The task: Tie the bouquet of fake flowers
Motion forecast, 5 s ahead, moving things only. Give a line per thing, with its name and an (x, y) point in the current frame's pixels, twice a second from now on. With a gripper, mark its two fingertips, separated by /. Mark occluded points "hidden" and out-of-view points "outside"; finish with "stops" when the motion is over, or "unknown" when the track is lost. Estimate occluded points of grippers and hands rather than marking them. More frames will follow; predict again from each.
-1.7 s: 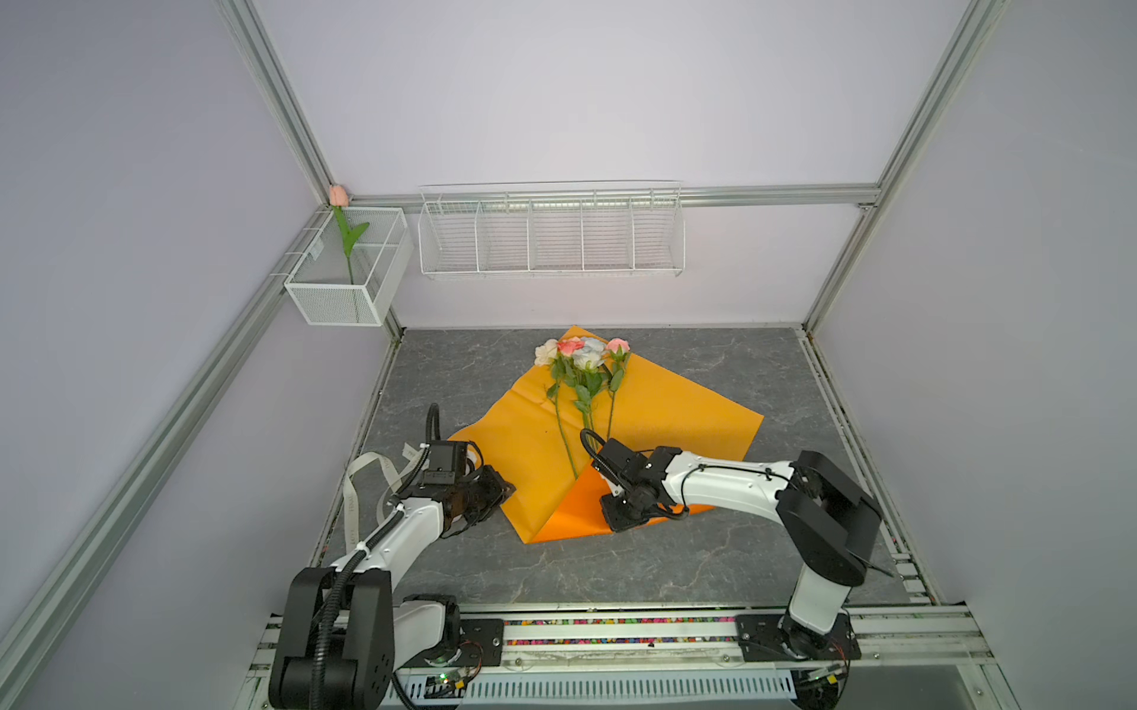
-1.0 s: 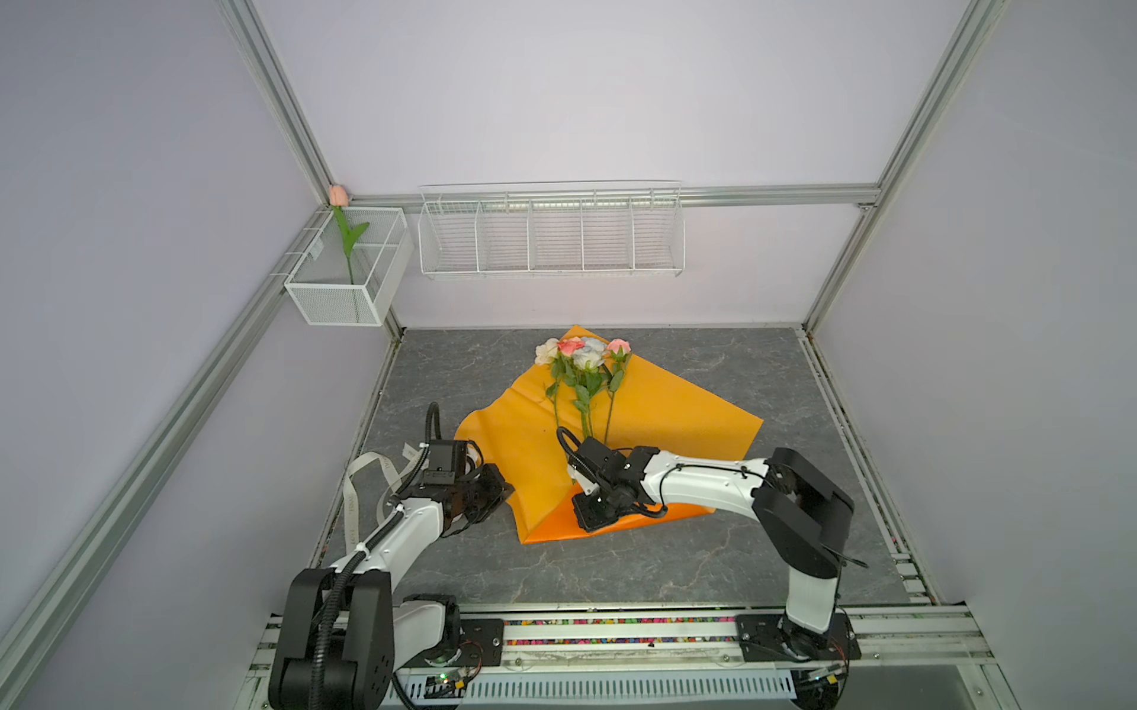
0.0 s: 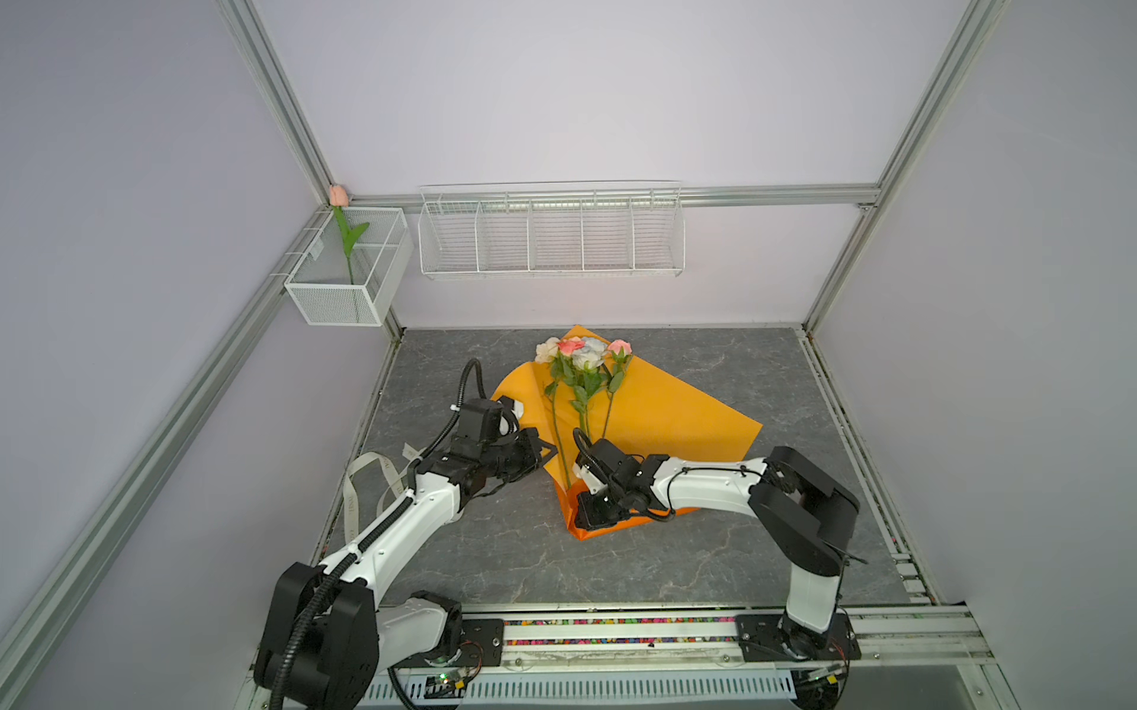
orange wrapping paper: (620, 433) (629, 433) (638, 433) stops
robot's left gripper: (555, 451)/(556, 450) (586, 459)/(587, 458) (599, 458)/(600, 457) (606, 465)/(607, 464) (611, 462)/(612, 462) (615, 465)/(616, 464) (630, 464)/(631, 464) (623, 468)/(624, 468) (621, 471)/(623, 471) (623, 472)/(625, 472) (613, 457)/(637, 454)
robot's right gripper: (576, 525)/(582, 524) (574, 524)/(578, 524) (574, 523)/(579, 524) (587, 523)/(598, 524) (618, 526)/(623, 527) (628, 519)/(634, 520) (627, 525)/(632, 526) (624, 514)/(632, 515) (624, 495)/(641, 498) (621, 496)/(627, 498) (632, 515)/(634, 515)

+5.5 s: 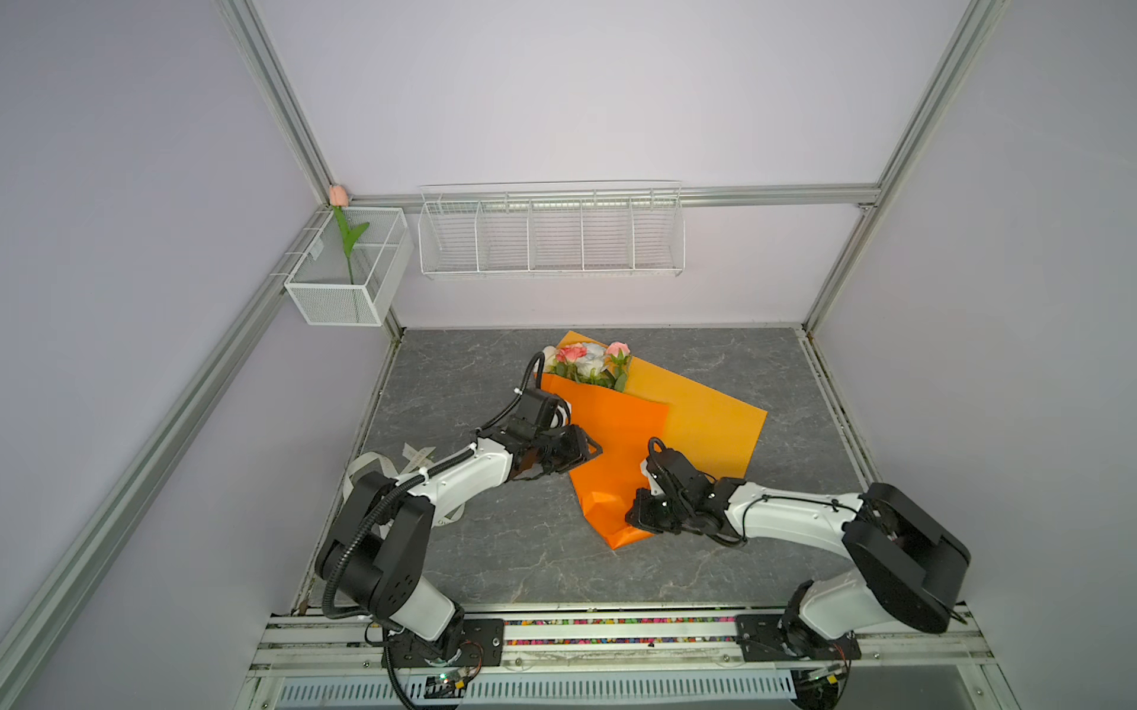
robot's left gripper: (589, 458)/(601, 451) (589, 479)/(597, 473) (578, 476)/(587, 468) (557, 428)/(563, 421) (546, 415)/(549, 410) (533, 416)/(536, 410) (538, 399)/(540, 394) (534, 398)/(537, 393) (523, 389)/(526, 384) (517, 387)/(524, 379) (592, 496)/(593, 495)

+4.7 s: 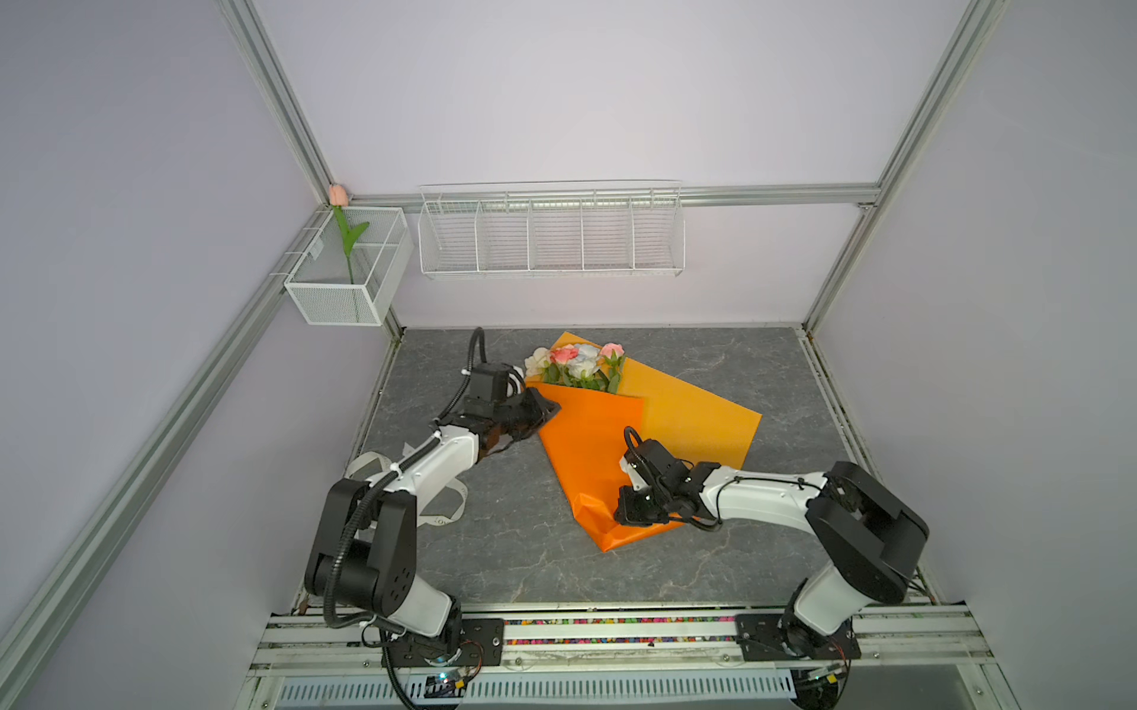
robot's left gripper: (556, 412)/(560, 408) (605, 512)/(606, 512) (592, 546)/(594, 545) (595, 532)/(597, 531) (591, 550)/(592, 550) (581, 480)/(587, 476) (618, 494)/(624, 490) (633, 505)/(639, 501) (635, 509)/(641, 506) stops
robot's right gripper: (615, 517)/(616, 517) (615, 515)/(617, 515) (616, 516)/(617, 516) (616, 516)/(617, 516) (617, 517)/(618, 517) (615, 516)/(618, 516) (629, 497)/(645, 499) (710, 501)/(733, 513) (715, 498)/(738, 513) (725, 475)/(741, 488) (720, 468)/(732, 478)

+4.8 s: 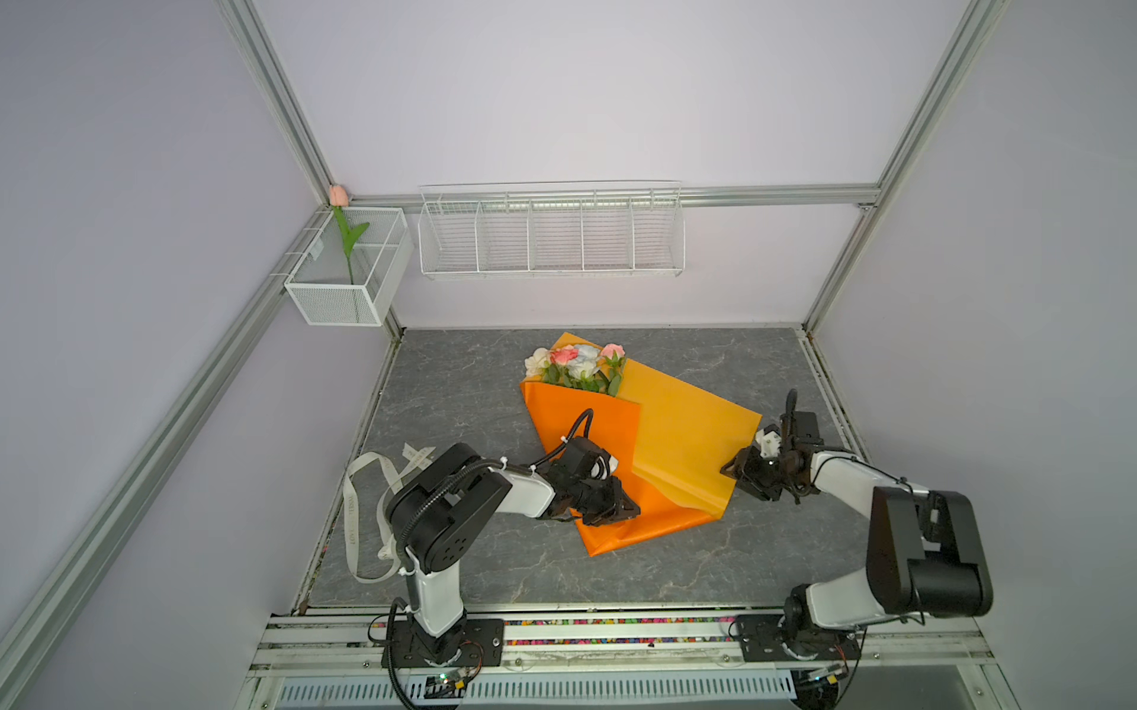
orange wrapping paper: (634, 444) (634, 444) (634, 444) (634, 444) (634, 444) (634, 444) (634, 439) (634, 437) (633, 438) (625, 433) (606, 438)
robot's right gripper: (721, 471)/(736, 483) (724, 471)/(730, 475) (723, 469)/(730, 475) (723, 469)/(730, 475) (723, 469)/(730, 475) (721, 466)/(728, 472) (722, 449)/(723, 450) (711, 428)/(719, 435) (701, 441)/(703, 442) (682, 428)/(682, 428) (639, 423)/(640, 423)

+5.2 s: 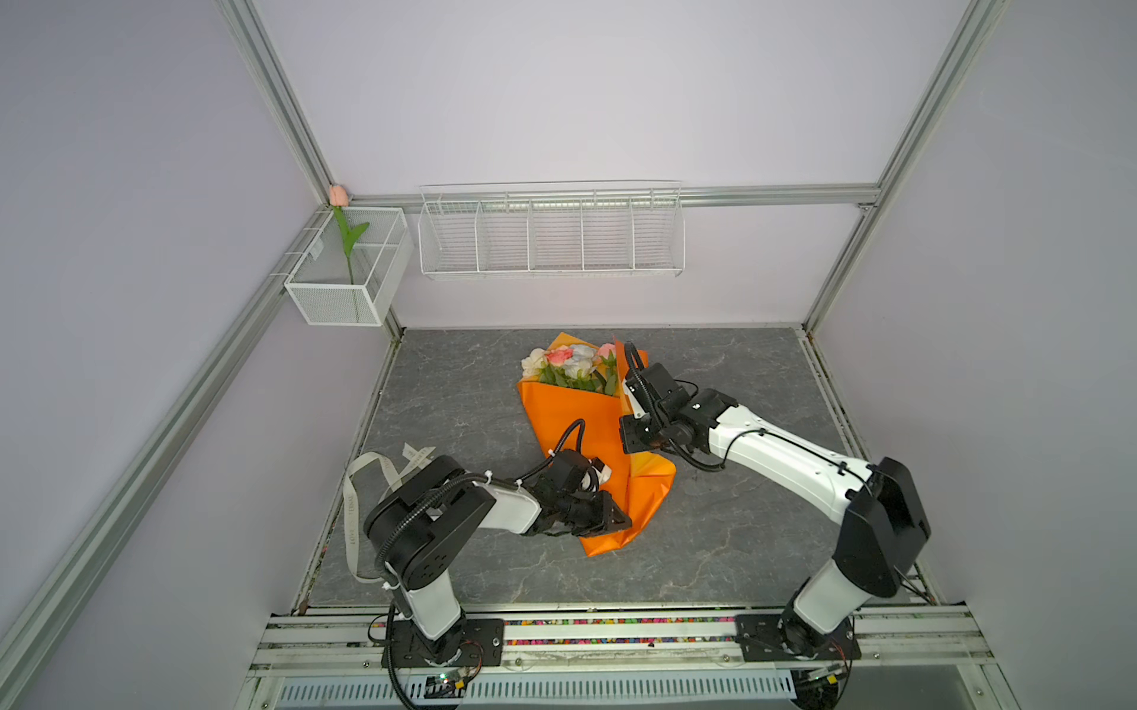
orange wrapping paper: (599, 440) (616, 435) (628, 438) (632, 440) (636, 442) (636, 442) (636, 442) (636, 442) (636, 442) (632, 438) (614, 433)
robot's right gripper: (627, 435)/(628, 435) (666, 443)/(682, 446) (674, 477)/(692, 483) (692, 484)/(709, 494) (704, 493)/(723, 507) (698, 506)/(715, 524) (695, 491)/(710, 509) (682, 495)/(698, 509) (683, 495)/(699, 507) (685, 491)/(688, 493) (650, 482)/(654, 481)

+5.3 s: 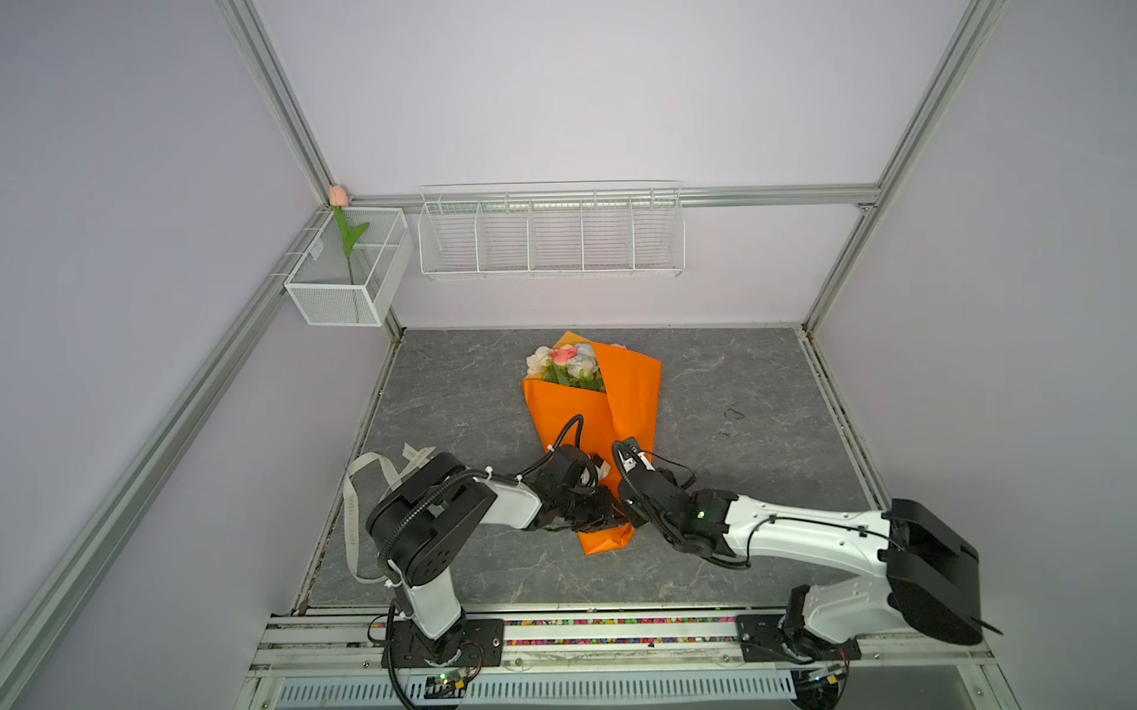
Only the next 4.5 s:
robot's left gripper: (624, 522)/(630, 519) (617, 512)/(625, 508) (581, 507)/(587, 504) (531, 476)/(545, 457) (553, 446)/(558, 429) (557, 441)/(560, 425) (549, 453)/(557, 435) (565, 444)/(567, 439) stops
robot's right gripper: (631, 480)/(635, 478) (621, 495)/(624, 493) (613, 499)/(616, 497) (604, 497)/(608, 494) (602, 496)/(606, 493) (599, 493)/(603, 491) (598, 494)/(601, 491) (593, 495)/(598, 491) (592, 498)/(623, 485) (604, 513)/(610, 513)

